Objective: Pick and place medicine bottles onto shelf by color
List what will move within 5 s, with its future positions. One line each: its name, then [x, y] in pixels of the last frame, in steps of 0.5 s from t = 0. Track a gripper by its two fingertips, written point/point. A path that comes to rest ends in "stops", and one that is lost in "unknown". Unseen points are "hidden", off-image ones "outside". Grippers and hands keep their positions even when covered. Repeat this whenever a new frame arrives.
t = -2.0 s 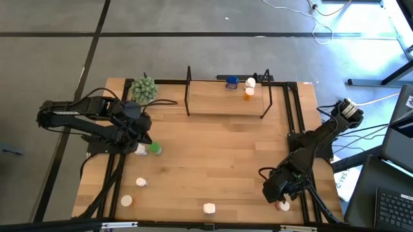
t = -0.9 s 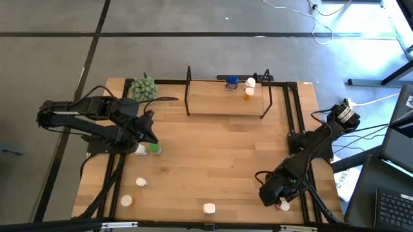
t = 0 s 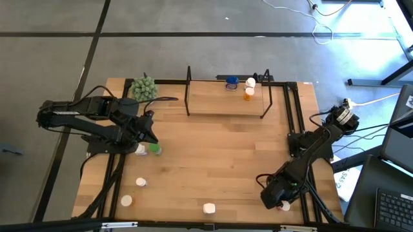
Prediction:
pink bottle with white cap: [283, 206] [283, 206] [283, 209] [284, 208] [284, 208] [285, 209] [286, 209] [285, 208] [277, 202] [265, 189] [257, 169]
robot's right gripper: [282, 207]/[289, 204] [281, 207]/[289, 204] [280, 208]/[288, 205] [281, 208]/[289, 204] [280, 210]/[290, 205] [283, 212]/[292, 208] [284, 212]/[292, 208] [283, 211]/[291, 208] [275, 206]/[282, 203] [263, 193]/[270, 190] [256, 172]/[262, 168]

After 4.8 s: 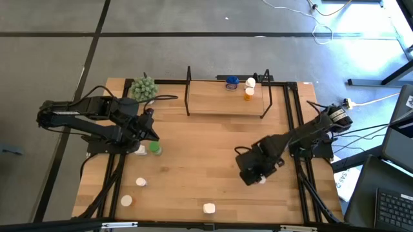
pink bottle with white cap: [259, 178] [254, 155] [250, 131] [236, 109] [234, 96] [238, 94] [244, 98] [248, 101] [252, 104] [254, 105] [255, 107]
robot's left gripper: [159, 140]/[159, 141] [160, 138]/[160, 139] [164, 133]/[164, 134] [169, 132]/[169, 134] [172, 128]/[172, 129] stops
robot's right gripper: [258, 182]/[265, 178] [252, 159]/[258, 154] [246, 140]/[251, 135] [240, 114]/[244, 108] [232, 102]/[236, 97] [233, 100]/[237, 95] [246, 109]/[250, 103] [254, 108]/[258, 103] [254, 107]/[258, 102] [253, 107]/[257, 101] [257, 112]/[261, 106]

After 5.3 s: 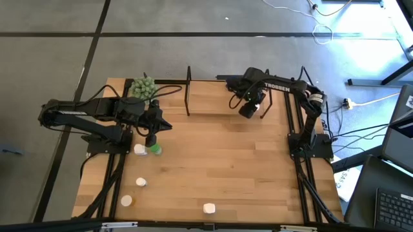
pink bottle with white cap: [254, 106] [253, 117] [252, 127] [252, 138] [264, 147] [275, 156] stops
robot's right gripper: [255, 110]/[259, 104] [252, 110]/[256, 104] [247, 123]/[251, 118] [253, 142]/[257, 136] [272, 153]/[278, 148] [275, 159]/[281, 154] [274, 158]/[279, 152] [273, 159]/[277, 151] [270, 157]/[275, 149] [252, 149]/[259, 141] [260, 149]/[269, 142]

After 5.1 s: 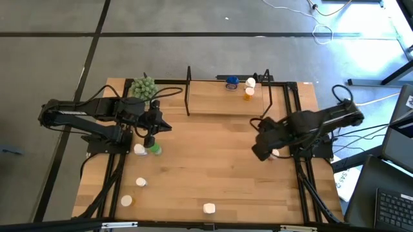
robot's right gripper: [261, 147]/[270, 141] [278, 149]/[287, 143] [275, 156]/[283, 152] [273, 158]/[281, 153] [270, 157]/[278, 153] [269, 155]/[275, 152] [264, 147]/[270, 144] [253, 125]/[257, 119] [247, 110]/[249, 104] stops

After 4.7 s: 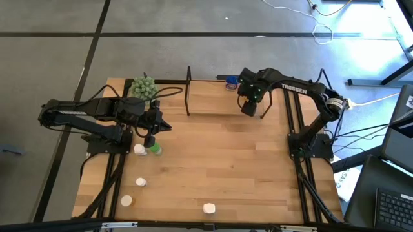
robot's left gripper: [172, 128]/[172, 130] [172, 128]/[172, 130] [172, 128]/[172, 130] [172, 128]/[172, 130] [172, 128]/[172, 130] [172, 128]/[172, 130] [173, 128]/[173, 129] [159, 146]/[159, 147] [141, 153]/[141, 153] [140, 155]/[140, 155] [141, 149]/[143, 153]
robot's right gripper: [248, 109]/[250, 103] [245, 107]/[248, 102] [247, 109]/[251, 103] [246, 109]/[250, 102] [247, 105]/[252, 99] [252, 105]/[256, 98] [245, 127]/[245, 117] [241, 134]/[242, 123] [236, 137]/[237, 127] [236, 145]/[236, 134] [236, 145]/[236, 134]

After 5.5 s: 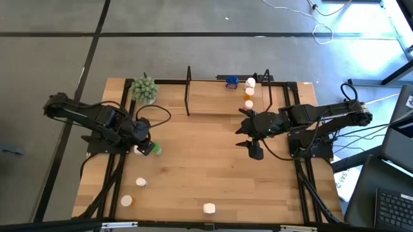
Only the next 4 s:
robot's left gripper: [146, 146]/[150, 149] [148, 146]/[152, 149] [150, 143]/[154, 145] [150, 144]/[154, 146] [148, 145]/[152, 149] [148, 142]/[155, 151] [150, 142]/[155, 153] stops
robot's right gripper: [236, 144]/[236, 133] [228, 140]/[229, 130] [220, 142]/[220, 131] stops

